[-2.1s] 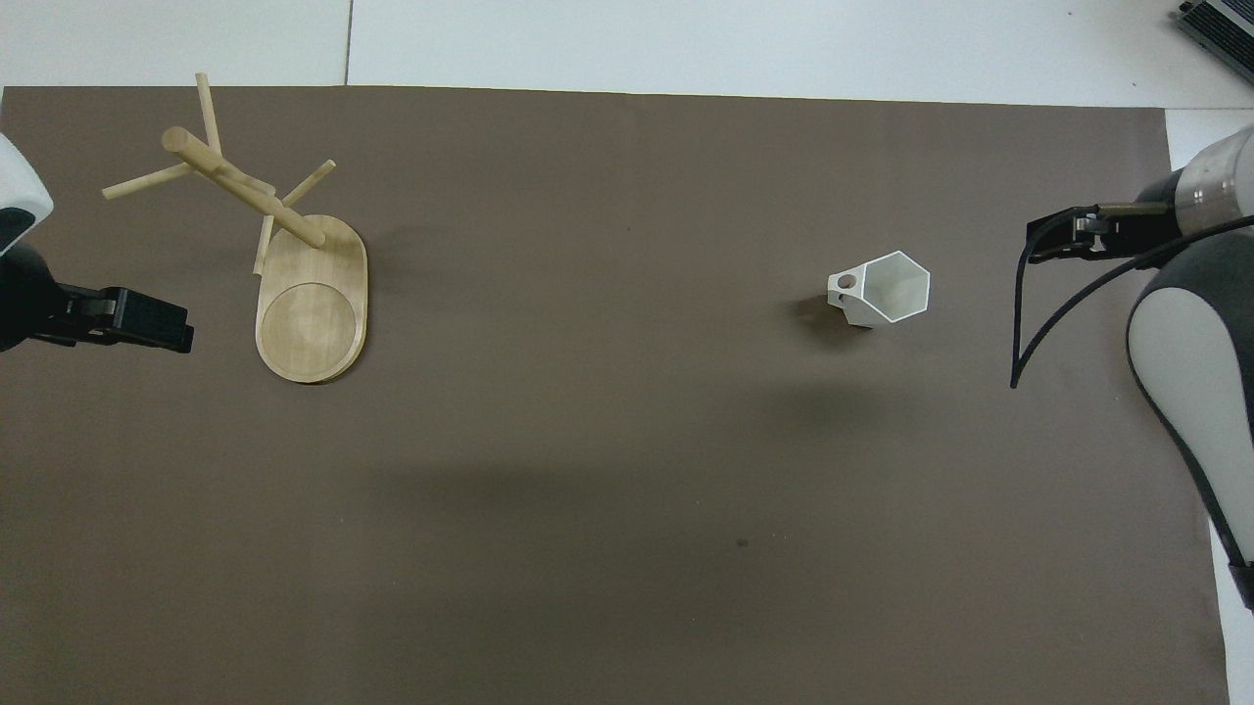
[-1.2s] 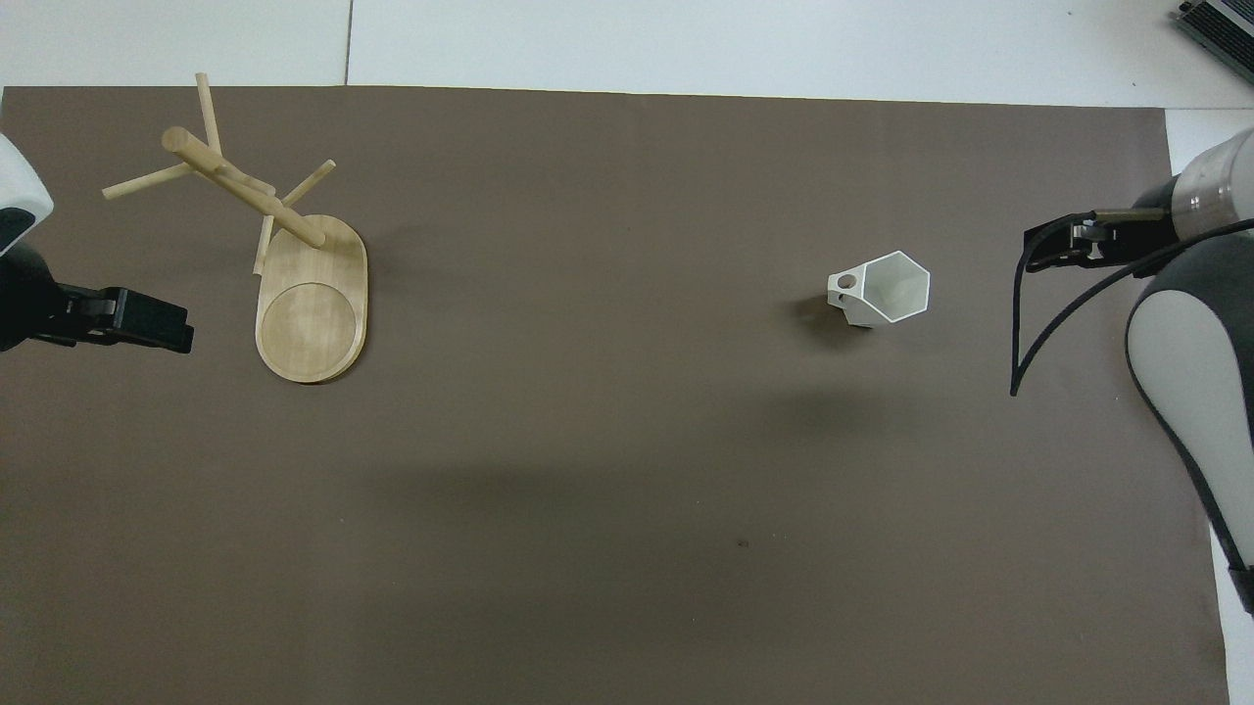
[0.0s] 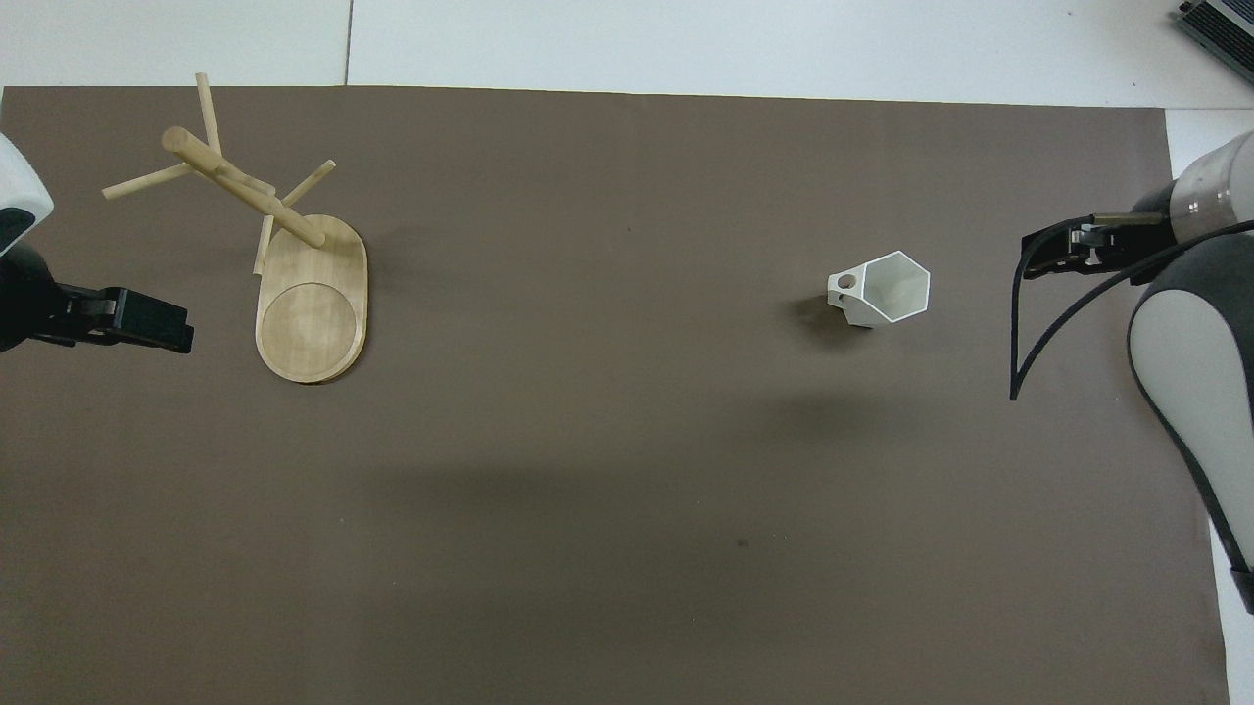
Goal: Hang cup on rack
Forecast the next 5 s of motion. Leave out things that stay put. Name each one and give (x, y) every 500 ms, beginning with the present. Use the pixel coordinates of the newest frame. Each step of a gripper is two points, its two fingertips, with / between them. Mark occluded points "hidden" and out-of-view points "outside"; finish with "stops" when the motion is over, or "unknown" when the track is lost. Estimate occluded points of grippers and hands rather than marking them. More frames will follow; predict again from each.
robot's right gripper: (1131, 272)/(1030, 267) (1131, 272)/(1030, 267) (1131, 272)/(1030, 267) (1131, 273)/(1031, 267) (1132, 272)/(1032, 266) (1134, 272)/(1033, 266) (1135, 272)/(1034, 266) (1135, 273)/(1034, 267) (1135, 273)/(1034, 267) (1118, 275)/(1021, 270) (1082, 269)/(993, 268)

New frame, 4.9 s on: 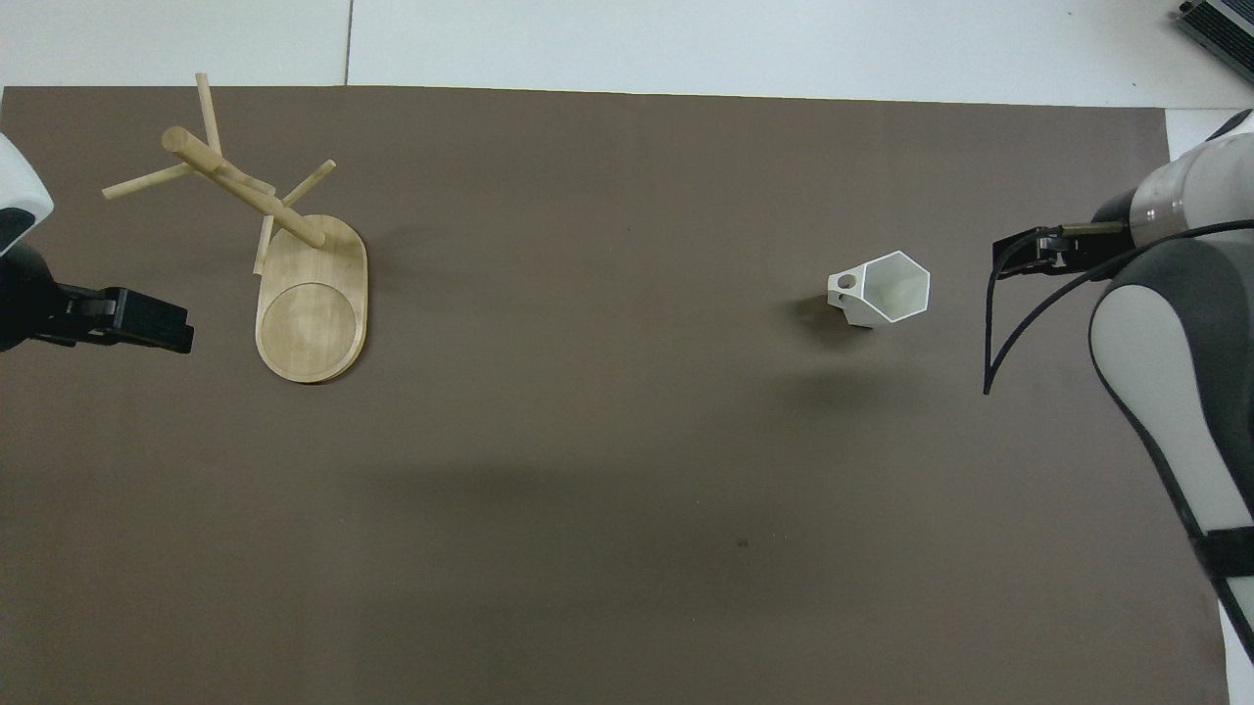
white faceted cup: (882, 288) (882, 288) (882, 288) (882, 288) (882, 288) (882, 287) (882, 285) (882, 285) (875, 275) (849, 269) (809, 260)
robot's right gripper: (1088, 269)/(998, 268) (1032, 273)/(952, 271) (993, 276)/(919, 273) (975, 279)/(905, 274) (964, 284)/(895, 278) (943, 285)/(890, 280) (917, 283)/(909, 283) (915, 284)/(912, 283) (907, 273)/(903, 272) (899, 266)/(895, 266) (856, 259)/(852, 258)

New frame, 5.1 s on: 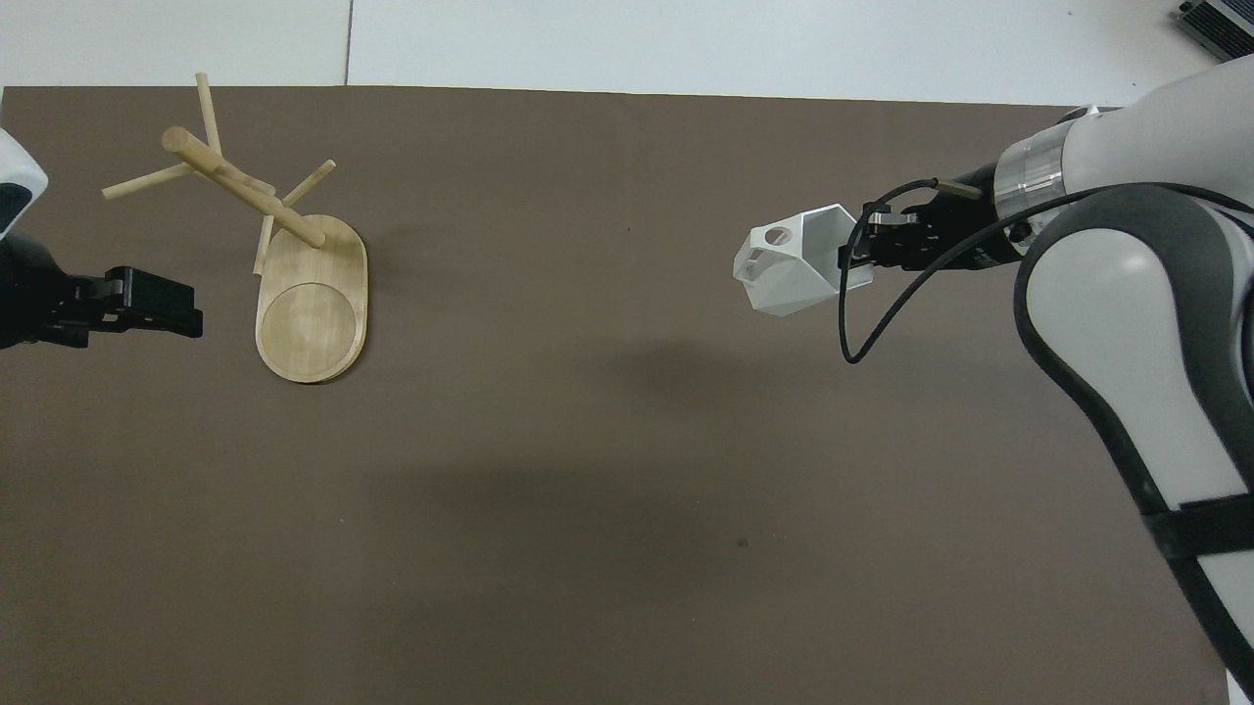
white faceted cup: (801, 259) (722, 258) (629, 250) (552, 233) (487, 240) (464, 258) (453, 270) (452, 268) (443, 260) (424, 246) (399, 233)
robot's left gripper: (190, 322)/(82, 333) (247, 284)/(161, 343) (297, 246)/(251, 344) (368, 229)/(361, 330) (407, 227)/(407, 323) (411, 226)/(411, 323) (424, 233)/(422, 330) (427, 255)/(425, 326) (418, 251)/(417, 322) (395, 242)/(401, 311) (362, 239)/(379, 299)
robot's right gripper: (842, 260)/(838, 258) (766, 262)/(762, 260) (679, 254)/(675, 253) (606, 244)/(603, 242) (540, 257)/(536, 254) (519, 274)/(515, 272) (510, 282)/(505, 280) (512, 277)/(508, 275) (512, 284)/(494, 274) (548, 303)/(476, 258) (591, 277)/(523, 230)

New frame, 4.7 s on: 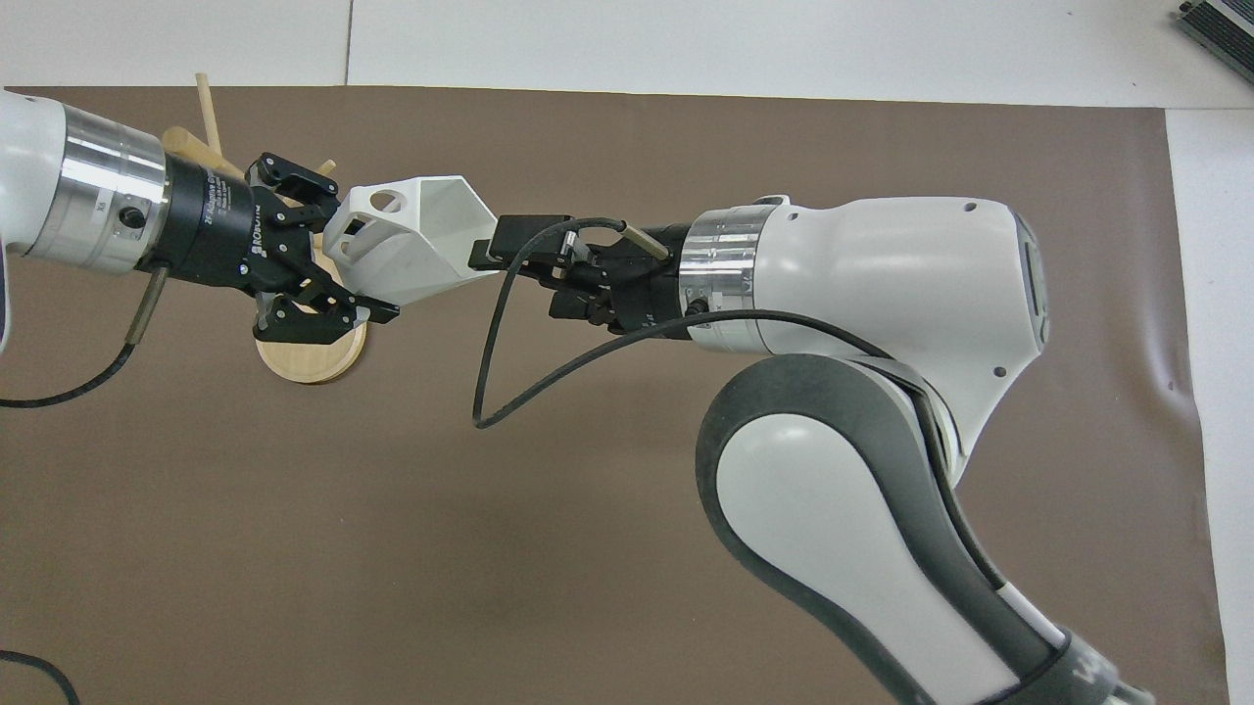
white faceted cup: (413, 239) (386, 227) (360, 229) (328, 216) (307, 208) (303, 208) (284, 212) (272, 213) (272, 209) (279, 190) (280, 196)
robot's left gripper: (378, 242)/(388, 308) (345, 240)/(371, 294) (321, 255)/(357, 297) (287, 251)/(330, 282) (278, 250)/(324, 272) (275, 251)/(322, 269) (255, 260)/(301, 272) (255, 261)/(302, 269) (253, 262)/(300, 269) (244, 269)/(302, 277) (237, 270)/(298, 295)
robot's right gripper: (551, 301)/(478, 256) (680, 245)/(612, 204) (902, 229)/(829, 222) (1054, 258)/(968, 260) (1149, 286)/(1053, 289) (1188, 307)/(1085, 308) (1210, 308)/(1105, 307) (1226, 310)/(1121, 307) (1224, 315)/(1119, 312) (1243, 318)/(1138, 313) (1242, 318)/(1137, 313)

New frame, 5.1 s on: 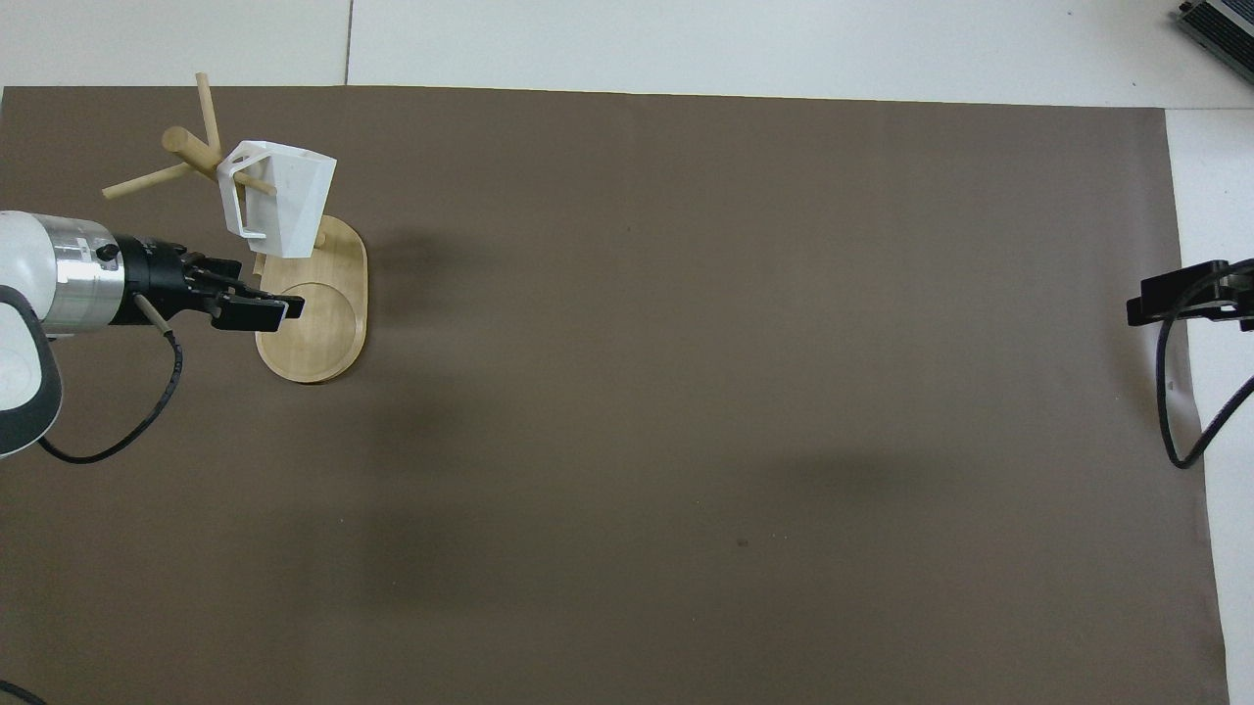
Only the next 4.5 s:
robot's left gripper: (235, 271)/(294, 302) (227, 284)/(263, 354) (209, 281)/(206, 373) (194, 283)/(146, 367) (178, 297)/(91, 349) (143, 314)/(40, 334) (101, 332)/outside (111, 360)/outside (109, 375)/outside (102, 376)/outside

